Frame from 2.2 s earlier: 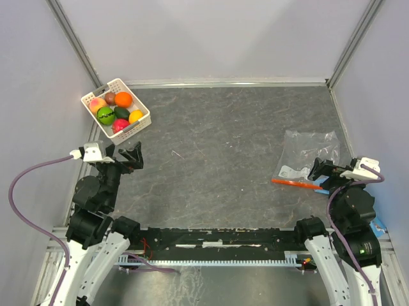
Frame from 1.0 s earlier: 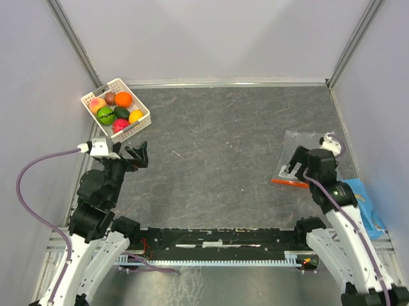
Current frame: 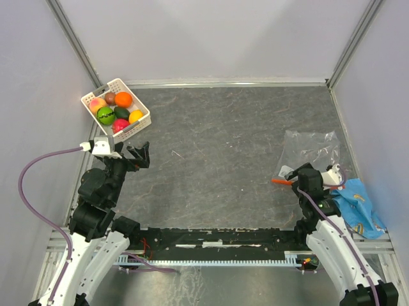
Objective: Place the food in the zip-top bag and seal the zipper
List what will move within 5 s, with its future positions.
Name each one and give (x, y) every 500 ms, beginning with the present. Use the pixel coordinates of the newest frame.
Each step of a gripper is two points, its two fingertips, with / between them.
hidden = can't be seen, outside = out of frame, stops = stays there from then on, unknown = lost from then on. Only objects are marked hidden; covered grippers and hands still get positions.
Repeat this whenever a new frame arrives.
clear zip-top bag with orange zipper: (308, 159) (308, 155) (308, 153) (308, 152) (307, 149) (305, 146) (306, 146) (306, 146) (308, 143) stops
robot's right gripper: (291, 174)/(303, 190) (294, 168)/(302, 181) (297, 166)/(304, 178) (298, 164)/(305, 176) (291, 156)/(301, 167) (277, 138)/(292, 145) (270, 162)/(290, 160) (276, 166)/(294, 157) (271, 137)/(288, 129) (275, 146)/(292, 138) (283, 152)/(295, 146)

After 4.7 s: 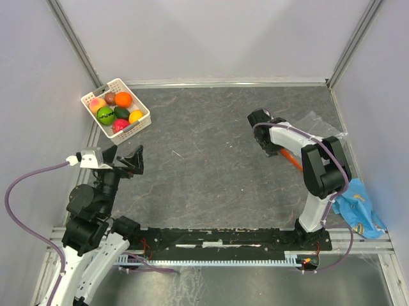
clear zip-top bag with orange zipper: (310, 143) (311, 142) (313, 142) (312, 142) (297, 141) (280, 143) (270, 147) (260, 147) (255, 146) (253, 145) (251, 145)
robot's left gripper: (117, 144)/(141, 144) (116, 145)/(140, 144) (116, 145)/(140, 144) (120, 144)/(144, 144) (134, 142)/(156, 142) (154, 143)/(173, 144) (180, 148)/(196, 147) (206, 152)/(223, 155) (219, 149)/(234, 152) (229, 153)/(236, 154) (231, 153)/(234, 153)
robot's right gripper: (279, 153)/(294, 145) (284, 153)/(294, 147) (288, 151)/(293, 146) (290, 148)/(290, 148) (283, 141)/(283, 141) (267, 140)/(267, 140) (254, 147)/(254, 147) (244, 144)/(244, 144) (239, 142)/(239, 142) (236, 141)/(236, 141) (234, 145)/(234, 145)

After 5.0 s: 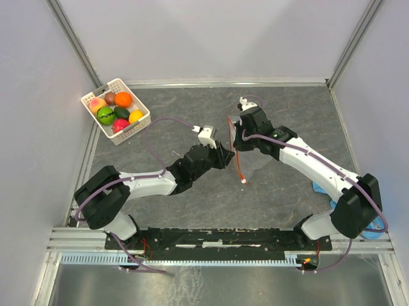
clear zip-top bag with orange zipper: (251, 145) (247, 147) (238, 142) (235, 141) (237, 138) (236, 135) (230, 132) (214, 131) (204, 132) (212, 132) (217, 133)
robot's left gripper: (231, 152)/(234, 153) (230, 154)/(230, 154) (229, 150)/(229, 150) (228, 149)/(228, 149) (222, 151)/(222, 151) (211, 141)/(211, 141) (217, 146)/(217, 146) (220, 135)/(220, 135) (214, 137)/(214, 137) (214, 138)/(214, 138) (216, 140)/(216, 140)
robot's right gripper: (235, 145)/(235, 145) (234, 148)/(236, 148) (233, 144)/(241, 143) (229, 147)/(235, 145) (247, 142)/(247, 142) (257, 131)/(257, 131) (242, 139)/(243, 139) (222, 133)/(230, 131) (219, 137)/(232, 133) (216, 135)/(229, 132) (214, 135)/(224, 132)

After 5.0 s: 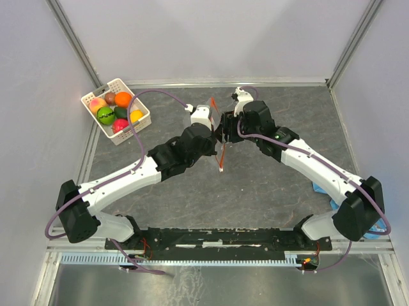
clear zip-top bag with orange zipper: (216, 133) (223, 132) (230, 132) (242, 127) (251, 125) (249, 132) (247, 135) (243, 137) (242, 138) (241, 137) (238, 136)
robot's left gripper: (215, 140)/(215, 140) (208, 139)/(208, 139) (204, 138)/(204, 138) (213, 134)/(221, 135) (211, 130)/(229, 130) (222, 135)/(238, 135) (226, 130)/(228, 130) (224, 132)/(224, 132) (222, 132)/(222, 132) (220, 134)/(220, 134) (219, 134)/(219, 134)
robot's right gripper: (214, 134)/(224, 132) (232, 137)/(232, 137) (254, 134)/(254, 134) (255, 119)/(255, 119) (258, 123)/(258, 123) (253, 129)/(253, 129) (249, 134)/(249, 134) (242, 143)/(245, 141) (237, 153)/(246, 149) (232, 153)/(245, 149) (244, 151)/(246, 150)

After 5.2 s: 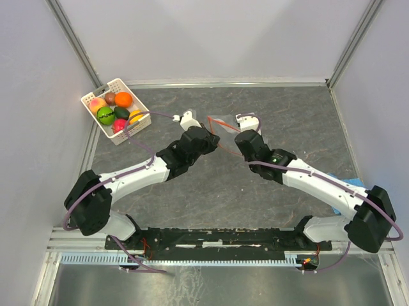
clear zip-top bag with orange zipper: (236, 135) (239, 137) (244, 138) (247, 134) (248, 133) (249, 133) (249, 133) (249, 133) (249, 133) (249, 133) (246, 134)
red apple: (121, 126) (121, 126) (121, 126) (121, 126) hidden (121, 126) (121, 126) (120, 127) (119, 124) (127, 119) (161, 128)
robot's left gripper: (218, 137)/(218, 137) (218, 146)/(218, 146) (211, 146)/(221, 144) (179, 138)/(196, 132) (136, 131)/(156, 120) (108, 128)/(125, 117) (111, 127)/(127, 118) (114, 136)/(129, 126) (113, 134)/(128, 124) (119, 121)/(134, 110) (157, 132)/(172, 122)
robot's right gripper: (250, 146)/(250, 146) (260, 140)/(260, 140) (259, 141)/(259, 141) (256, 141)/(256, 141) (257, 143)/(257, 143) (259, 141)/(259, 141) (260, 142)/(260, 142) (260, 141)/(260, 141) (260, 142)/(260, 142) (258, 142)/(258, 142) (256, 142)/(256, 142)

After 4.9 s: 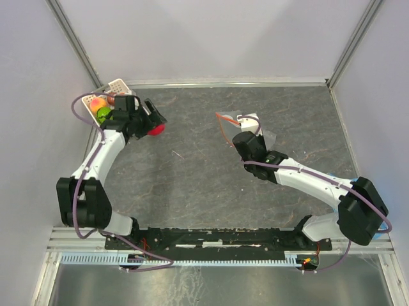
clear zip-top bag with orange zipper: (246, 134) (245, 134) (244, 135) (247, 136) (249, 138) (246, 139) (239, 141) (231, 143) (225, 144) (225, 146) (224, 148)
red apple: (155, 127) (190, 133) (215, 136) (217, 140) (216, 143) (221, 145) hidden hidden hidden hidden hidden
robot's left gripper: (150, 131)/(165, 121) (188, 139)/(201, 131) (215, 137)/(226, 129) (218, 143)/(229, 134) (213, 147)/(225, 137) (215, 148)/(232, 142) (213, 149)/(232, 148) (197, 147)/(217, 146) (195, 150)/(214, 147) (194, 150)/(212, 144) (189, 153)/(208, 147)
robot's right gripper: (257, 141)/(257, 141) (254, 143)/(254, 143) (251, 144)/(251, 144) (250, 145)/(250, 145) (247, 146)/(247, 146) (245, 146)/(245, 146) (239, 149)/(239, 149) (230, 151)/(230, 151) (225, 154)/(225, 154) (222, 155)/(222, 155) (220, 156)/(220, 156)

